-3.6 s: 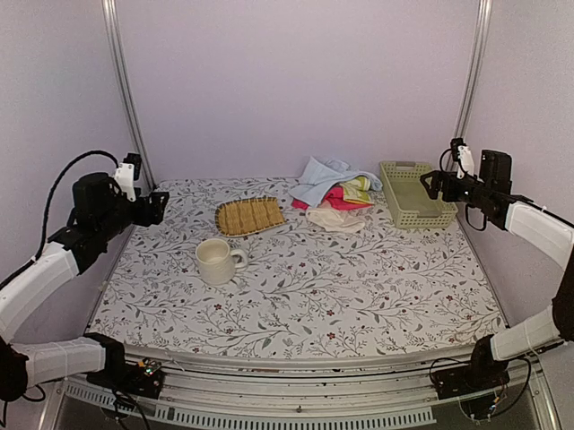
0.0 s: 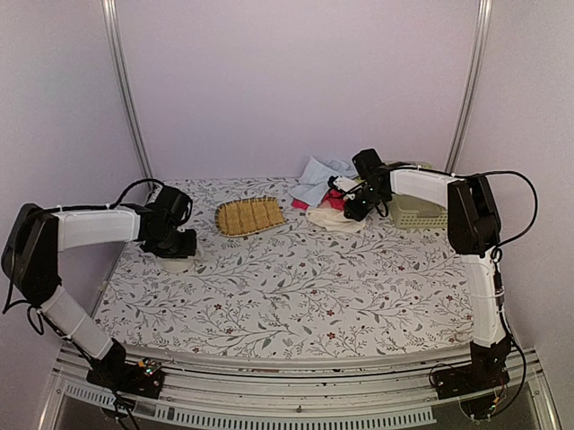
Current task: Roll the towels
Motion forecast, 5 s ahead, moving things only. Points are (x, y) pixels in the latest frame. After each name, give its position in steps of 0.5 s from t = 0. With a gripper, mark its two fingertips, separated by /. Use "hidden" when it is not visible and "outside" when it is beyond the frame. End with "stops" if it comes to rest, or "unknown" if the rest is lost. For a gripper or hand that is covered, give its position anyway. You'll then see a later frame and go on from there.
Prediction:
cream towel: (335, 218) (334, 210) (307, 189) (339, 303) (345, 303) (345, 303) (345, 303) (345, 303) (343, 303) (339, 303) (312, 217)
robot's left gripper: (188, 251)/(188, 251) (193, 247)/(193, 247) (216, 236)/(222, 237) (228, 249)/(240, 253) (306, 320)/(319, 339) (320, 348)/(329, 367) (327, 346)/(334, 359) (330, 350)/(334, 358) (322, 349)/(322, 350) (278, 298)/(278, 299) (221, 204)/(221, 204)
robot's right gripper: (347, 216)/(352, 210) (337, 183)/(337, 182) (358, 65)/(358, 64) (391, 260)/(391, 259) (397, 253)/(398, 252) (397, 252)/(397, 251) (397, 252)/(397, 251) (397, 252)/(397, 252) (397, 253)/(397, 253) (401, 243)/(402, 242) (408, 178)/(408, 177)

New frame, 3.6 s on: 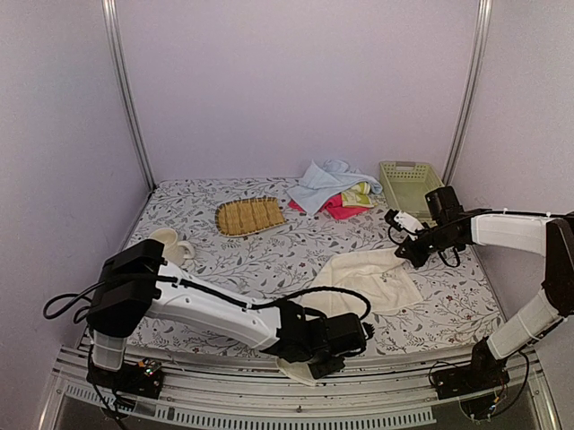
cream towel: (345, 303) (342, 303) (337, 298) (310, 209) (319, 252) (323, 281) (318, 288) (318, 288) (315, 292) (311, 296) (307, 300)
robot's left gripper: (330, 350)/(333, 358) (321, 349)/(321, 350) (264, 282)/(264, 283) (218, 200)/(218, 200) (235, 251)/(235, 251) (221, 234)/(226, 235) (236, 255)/(245, 257) (231, 311)/(231, 311) (232, 325)/(232, 325) (221, 341)/(221, 341) (211, 304)/(228, 306)
robot's right gripper: (397, 253)/(397, 252) (397, 253)/(397, 253) (402, 233)/(403, 232) (410, 174)/(411, 173) (425, 208)/(425, 208) (403, 231)/(406, 229) (410, 238)/(418, 231) (416, 289)/(418, 286) (416, 301)/(417, 299) (424, 305)/(425, 302) (408, 242)/(413, 234)

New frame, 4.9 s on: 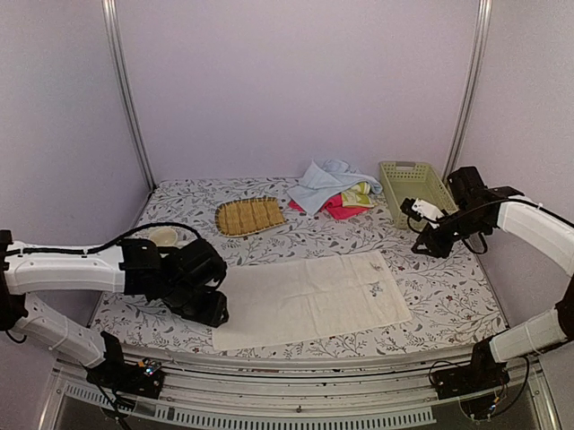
cream towel: (307, 300) (307, 300) (307, 300) (307, 300) (307, 300) (307, 300) (307, 300) (307, 299) (304, 287) (305, 287) (308, 291)
robot's left gripper: (211, 315)/(227, 319) (203, 264)/(220, 263) (204, 263)/(216, 262) (209, 270)/(221, 269) (210, 270)/(221, 269) (211, 274)/(219, 273) (211, 272)/(219, 272) (214, 271)/(214, 271) (211, 251)/(211, 251) (212, 251)/(212, 251) (221, 272)/(221, 272)
robot's right gripper: (412, 251)/(417, 243) (390, 234)/(396, 228) (378, 242)/(383, 239) (374, 252)/(379, 250) (376, 251)/(377, 250) (377, 249)/(377, 249) (377, 249)/(377, 249) (376, 248)/(377, 248) (378, 233)/(378, 233) (381, 232)/(382, 232) (386, 244)/(386, 244)

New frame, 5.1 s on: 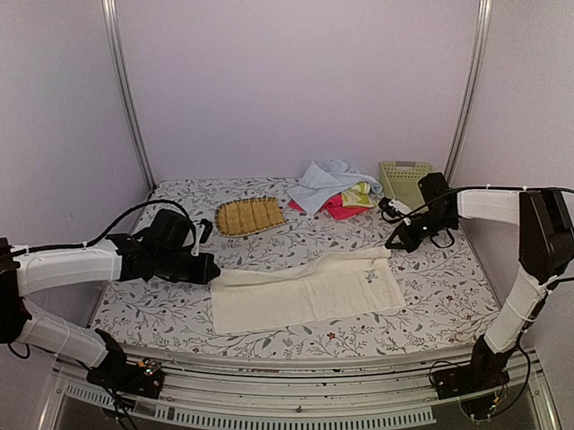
cream towel: (309, 292) (308, 294) (307, 297) (307, 300) stops
robot's left gripper: (219, 273)/(219, 273) (213, 280)/(213, 280) (213, 281)/(213, 281) (212, 287)/(212, 287) (217, 303)/(217, 303) (216, 312)/(216, 312) (202, 285)/(214, 287) (218, 278)/(218, 278) (232, 285)/(232, 285) (238, 290)/(244, 291) (237, 291)/(244, 292)
robot's right gripper: (387, 245)/(387, 245) (394, 255)/(394, 255) (397, 257)/(397, 257) (400, 265)/(400, 265) (401, 280)/(401, 280) (402, 290)/(402, 289) (403, 289)/(406, 280) (386, 251)/(400, 233) (386, 238)/(399, 213) (401, 282)/(402, 269) (407, 302)/(407, 288)

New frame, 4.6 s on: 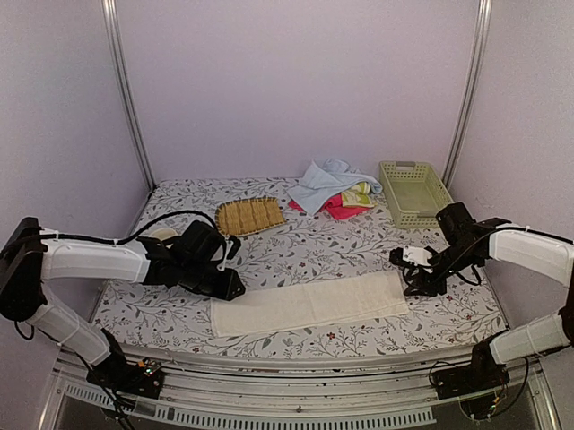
robot's left gripper: (238, 291)/(244, 292) (237, 291)/(243, 292) (235, 292)/(242, 293) (234, 293)/(240, 294) (223, 293)/(231, 294) (209, 316)/(220, 315) (212, 333)/(220, 331) (217, 327)/(217, 327) (211, 319)/(211, 319) (204, 321)/(212, 320) (225, 294)/(226, 294)
robot's right gripper: (405, 293)/(406, 279) (407, 303)/(406, 290) (403, 305)/(402, 295) (404, 296)/(404, 295) (406, 306)/(406, 305) (410, 316)/(410, 315) (410, 317)/(410, 316) (410, 317)/(410, 316) (412, 315)/(412, 314) (415, 331)/(412, 320) (385, 297)/(385, 292)

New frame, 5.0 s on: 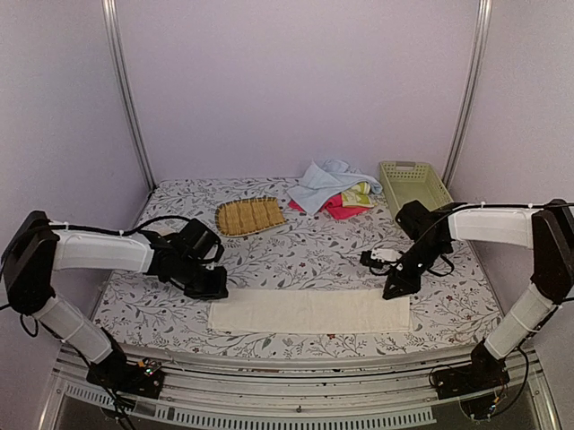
cream towel: (310, 311) (317, 300) (325, 290) (325, 289) (326, 289) (355, 281) (350, 280) (336, 282) (330, 284) (326, 284) (322, 285)
robot's left gripper: (226, 295)/(227, 295) (234, 295)/(234, 295) (240, 298)/(241, 297) (243, 291)/(246, 291) (241, 291)/(245, 291) (240, 290)/(244, 290) (240, 292)/(243, 292) (243, 296)/(246, 296) (253, 300)/(257, 300) (259, 302)/(263, 302) (263, 302)/(266, 302)
robot's right gripper: (385, 297)/(386, 293) (393, 293)/(395, 290) (400, 257)/(405, 250) (402, 262)/(410, 256) (405, 270)/(411, 265) (436, 261)/(437, 261) (410, 248)/(410, 247) (371, 258)/(372, 258) (343, 263)/(343, 263) (310, 268)/(310, 268) (306, 270)/(306, 270)

